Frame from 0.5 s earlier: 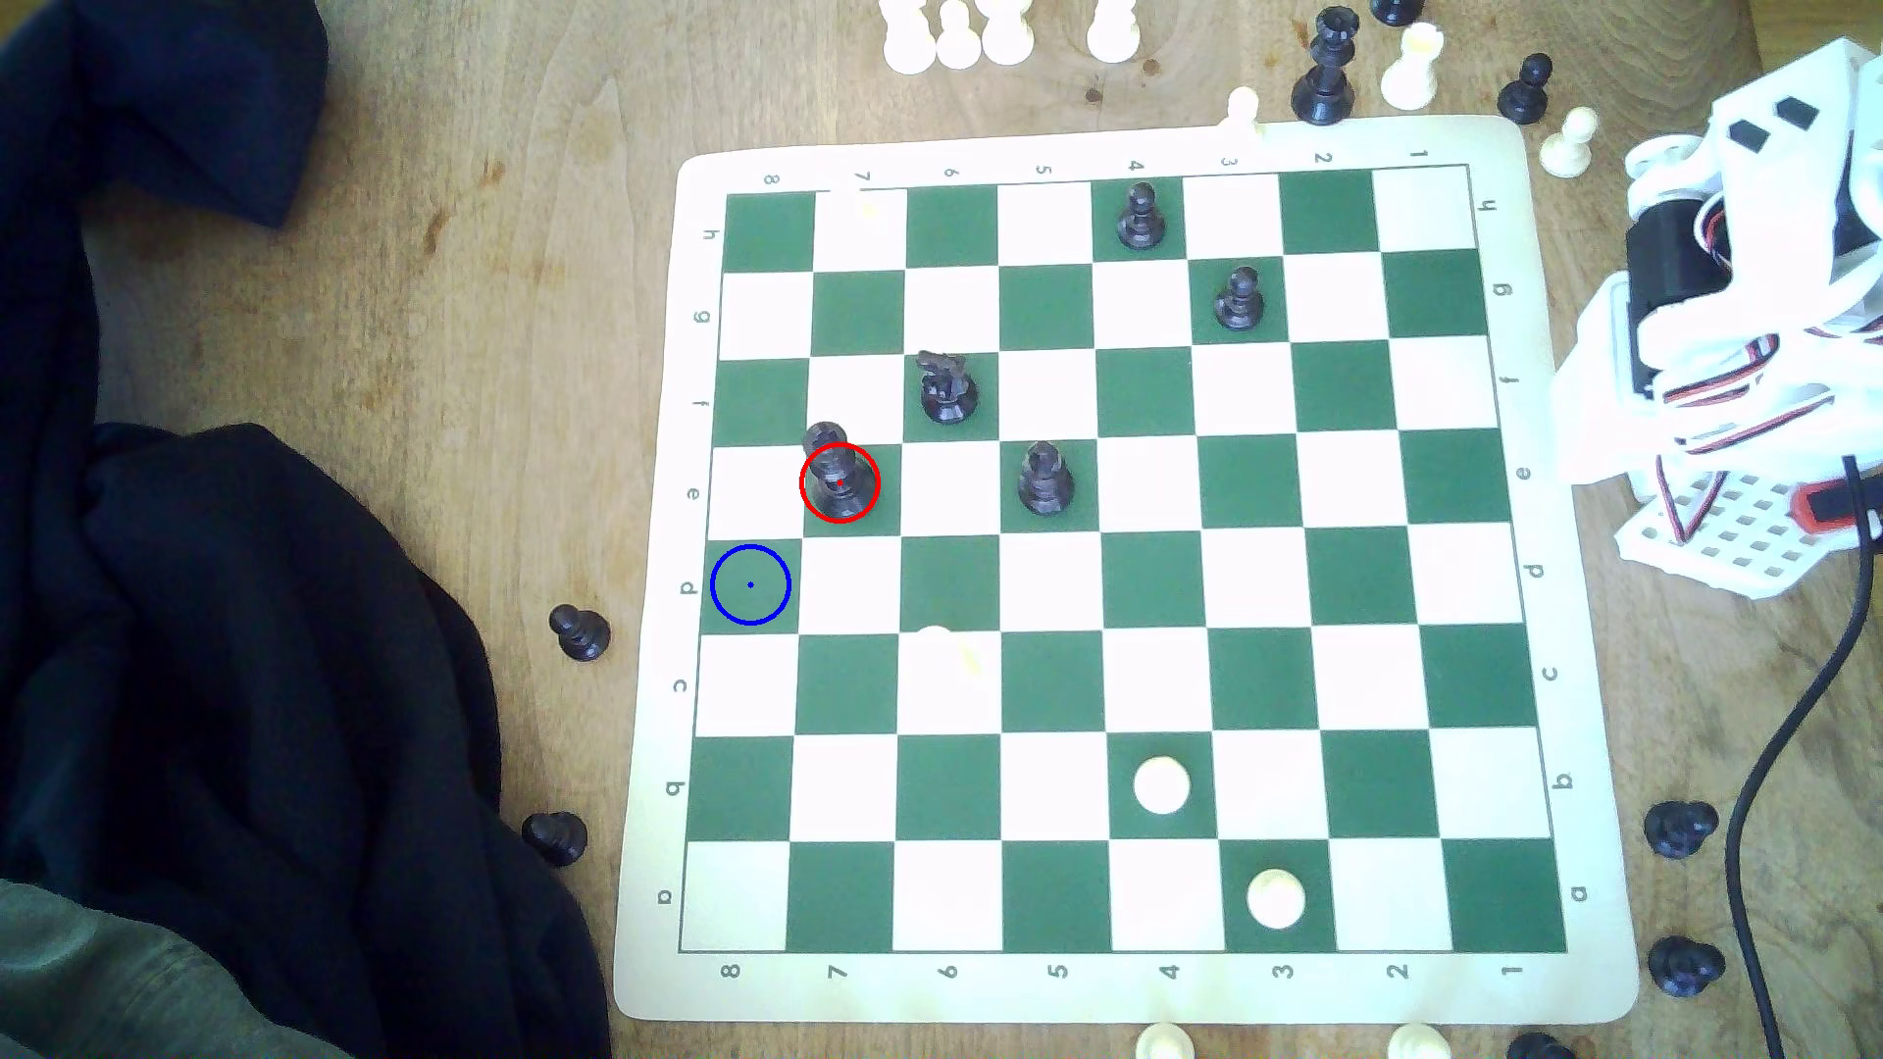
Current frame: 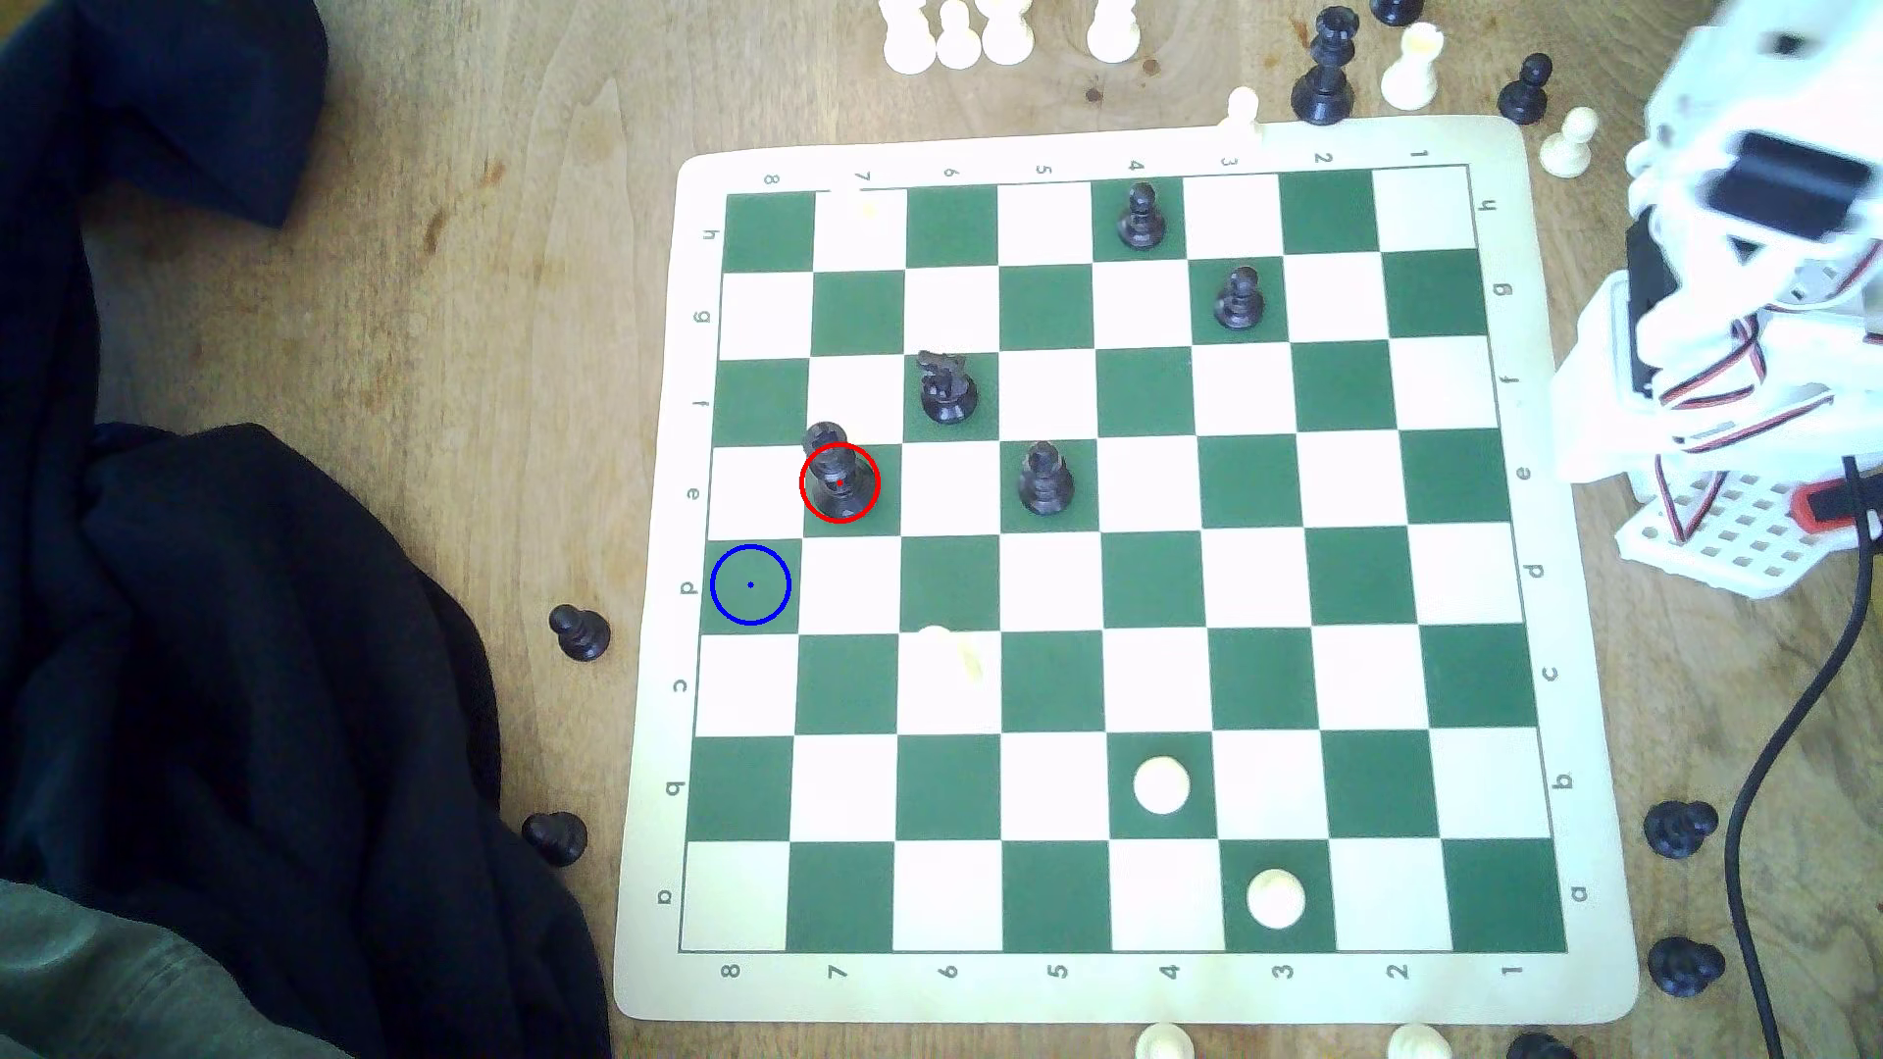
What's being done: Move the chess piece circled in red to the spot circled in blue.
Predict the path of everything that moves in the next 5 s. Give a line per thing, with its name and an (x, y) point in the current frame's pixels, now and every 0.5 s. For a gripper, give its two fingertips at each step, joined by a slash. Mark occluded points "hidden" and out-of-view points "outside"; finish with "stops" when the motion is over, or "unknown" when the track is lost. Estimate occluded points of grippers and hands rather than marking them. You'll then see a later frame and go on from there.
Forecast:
black chess king: (838, 471) (838, 471) (838, 471) (838, 471) (838, 471) (838, 471) (838, 471) (838, 471) (842, 471) (778, 490) (749, 524)
gripper: outside (1173, 53)/(1173, 53) (993, 261)/(1005, 267) (889, 376)/(931, 383) (837, 418)/(887, 429) (832, 424)/(881, 436) (787, 416)/(833, 428) (786, 442)/(827, 452) (804, 450)/(825, 454) (756, 424)/(780, 429) (685, 520)/(708, 524)

